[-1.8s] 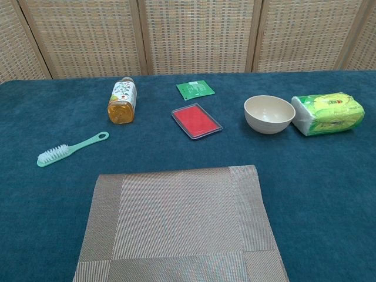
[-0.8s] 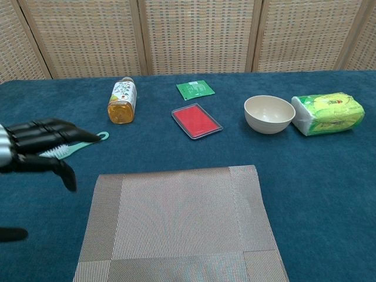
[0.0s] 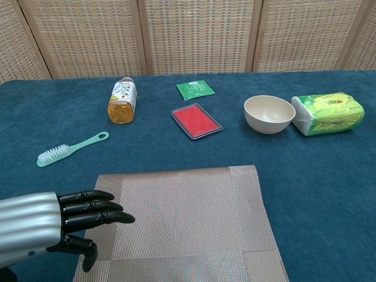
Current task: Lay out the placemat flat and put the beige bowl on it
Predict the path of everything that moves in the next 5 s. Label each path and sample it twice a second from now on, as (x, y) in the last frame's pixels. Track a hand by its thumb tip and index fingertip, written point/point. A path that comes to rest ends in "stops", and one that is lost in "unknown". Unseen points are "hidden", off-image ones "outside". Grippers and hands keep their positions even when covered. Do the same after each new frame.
grey-brown woven placemat: (179, 229) (182, 228) (187, 225) (194, 221) (201, 217) (206, 214) (204, 202) (195, 181) (185, 176) stops
left robot hand: (47, 281)/(86, 271) (71, 281)/(103, 275) (90, 281)/(115, 278) (98, 281)/(120, 276) (108, 276)/(124, 270) (118, 254)/(124, 255) (123, 185)/(126, 184) (112, 101)/(114, 96) (91, 83)/(90, 52) outside outside

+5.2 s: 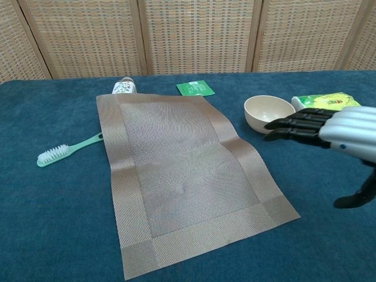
grey-brown woven placemat: (185, 179) (185, 179) (185, 178) (180, 175) (175, 171) (178, 175) (203, 191) (242, 203) (263, 194) (271, 192) (270, 193)
right robot hand: (335, 204)/(265, 139) (290, 223)/(223, 173) (285, 230)/(222, 184) (269, 211)/(215, 174) (255, 188)/(227, 178) (259, 187)/(252, 195) (288, 194)/(287, 204) (332, 187)/(332, 195) (339, 143)/(334, 149) (362, 134)/(331, 104) outside

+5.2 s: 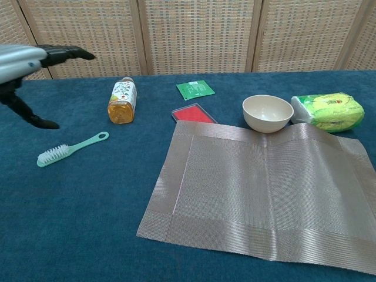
grey-brown woven placemat: (270, 193) (270, 193) (270, 193) (272, 193) (278, 193) (286, 193) (290, 193) (289, 194) (284, 198) (254, 206) (217, 212)
left robot hand: (58, 126)/(93, 58) (128, 157)/(171, 120) (143, 183)/(183, 152) (157, 183)/(194, 158) (169, 179)/(198, 161) (177, 175)/(197, 166) (180, 176)/(192, 173) (179, 179)/(183, 177) (170, 183)/(175, 181) (135, 196)/(141, 195) (91, 214)/(96, 212)

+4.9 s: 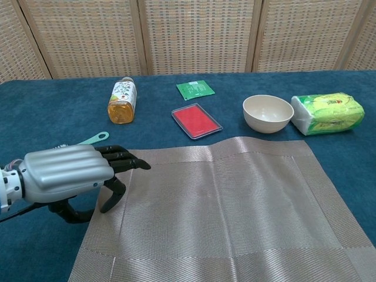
grey-brown woven placemat: (222, 211) (197, 214) (181, 214) (176, 215) stops
beige bowl: (268, 113) (268, 113) (268, 113) (268, 113) (268, 113) (268, 113) (268, 113) (265, 112) (258, 106) (235, 114) (187, 147)
left robot hand: (97, 214)/(102, 211) (70, 216)/(75, 213) (51, 215)/(58, 213) (38, 189)/(56, 162) (22, 136)/(65, 61) outside outside outside outside outside outside
right robot hand: outside outside outside outside outside (373, 130)/(334, 70) (318, 134)/(288, 94) (287, 132)/(271, 112) (272, 114)/(268, 107) (256, 114)/(251, 107) (217, 146)/(209, 139)

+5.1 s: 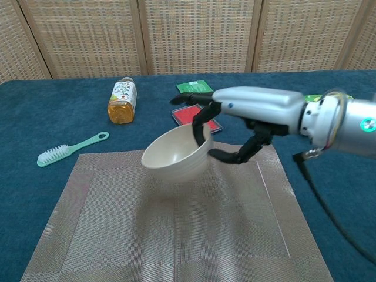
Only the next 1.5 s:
beige bowl: (178, 153) (151, 184) (162, 192) (170, 196)
right robot hand: (209, 152)/(201, 145) (179, 184)/(170, 178) (207, 195)/(185, 173) (267, 180)/(203, 115)

